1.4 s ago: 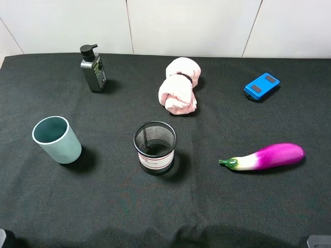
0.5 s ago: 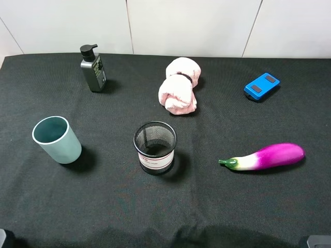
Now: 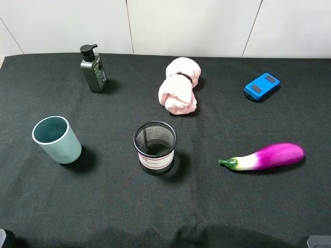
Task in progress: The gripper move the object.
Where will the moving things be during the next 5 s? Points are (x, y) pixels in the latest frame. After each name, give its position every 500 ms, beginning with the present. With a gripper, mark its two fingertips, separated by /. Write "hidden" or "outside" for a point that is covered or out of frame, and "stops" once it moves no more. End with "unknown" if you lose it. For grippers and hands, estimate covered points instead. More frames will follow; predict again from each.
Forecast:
black gripper: outside outside (241, 44)/(243, 41) (222, 66)/(229, 58) (194, 98)/(209, 84) (165, 130)/(189, 109) (152, 145)/(180, 124) (151, 150)/(178, 131) (153, 150)/(176, 133) (161, 143)/(166, 139) (162, 142)/(165, 139)

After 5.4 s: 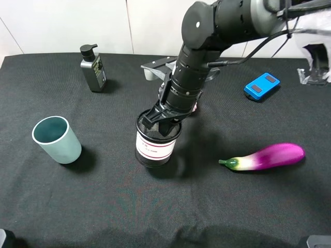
black mesh pen holder with white label: (157, 138) (161, 129) (162, 110) (174, 80) (196, 57) (220, 51) (225, 51) (233, 58) (237, 61) stops
black gripper: (163, 135)/(166, 133) (168, 126)/(170, 124) (169, 107)/(172, 105) (183, 79)/(186, 77) (205, 57)/(208, 55) (228, 51)/(231, 51) (233, 51)/(236, 51) (241, 58)/(244, 57) (245, 61)/(248, 60) (246, 61)/(249, 60) (245, 60)/(252, 61)

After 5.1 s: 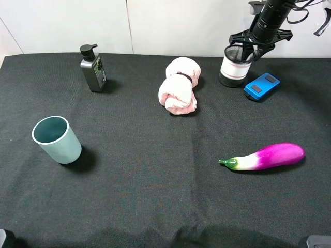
black gripper: (243, 60)/(254, 61) (235, 61)/(264, 60) (237, 58)/(269, 56) (251, 49)/(284, 45) (273, 38)/(304, 35) (296, 28)/(324, 24) outside outside outside outside outside

